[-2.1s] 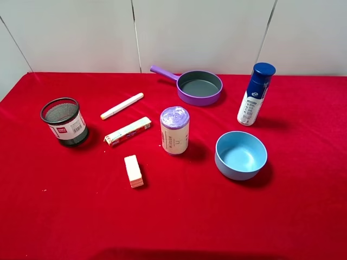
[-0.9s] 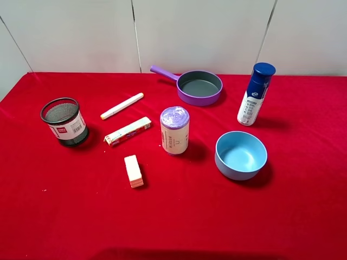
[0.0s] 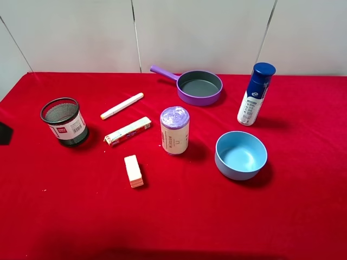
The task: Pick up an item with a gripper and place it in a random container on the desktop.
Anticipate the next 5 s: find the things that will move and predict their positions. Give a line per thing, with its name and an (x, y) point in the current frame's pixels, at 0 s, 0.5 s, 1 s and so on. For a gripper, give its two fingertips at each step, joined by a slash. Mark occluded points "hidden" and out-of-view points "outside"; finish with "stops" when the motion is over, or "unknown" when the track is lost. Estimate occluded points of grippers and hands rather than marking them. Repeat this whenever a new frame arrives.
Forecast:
pink wafer biscuit: (133, 171) (133, 171) (133, 171) (133, 171) (133, 171) (133, 171) (133, 171) (133, 171) (134, 171) (140, 174) (142, 176)
black robot gripper: (0, 138)/(11, 137) (0, 136)/(39, 138) (14, 143)/(68, 147) (41, 157)/(95, 163) (65, 164)/(116, 170) (88, 163)/(137, 169) (106, 163)/(151, 170) (114, 166)/(156, 172) (123, 170)/(159, 174) (133, 173)/(152, 175) (135, 174)/(149, 176)

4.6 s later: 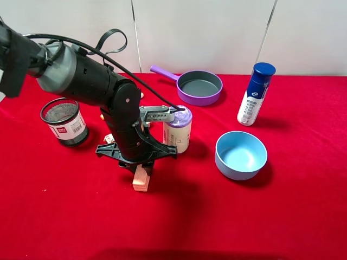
pink wafer biscuit: (142, 175) (141, 177) (136, 179) (128, 170) (121, 161) (107, 151) (86, 135) (73, 119) (58, 111) (44, 100) (46, 97)
black robot gripper: (136, 173)/(150, 175) (135, 174)/(148, 177) (128, 176)/(143, 179) (121, 166)/(136, 169) (114, 156)/(130, 159) (99, 144)/(115, 148) (78, 126)/(94, 132) (65, 111)/(82, 118) (49, 103)/(67, 110) (35, 92)/(54, 99) (37, 90)/(54, 97)

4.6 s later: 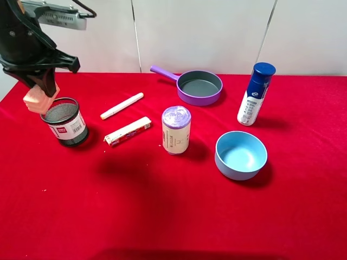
pink wafer biscuit: (42, 97) (47, 97) (52, 97) (57, 104) (63, 123) (64, 126) stops
black robot gripper: (33, 89)/(51, 96) (39, 90)/(55, 97) (44, 91)/(59, 97) (45, 92)/(66, 98) (36, 90)/(79, 100) (24, 83)/(72, 94) (3, 72)/(53, 85) (0, 67)/(33, 80) outside outside outside

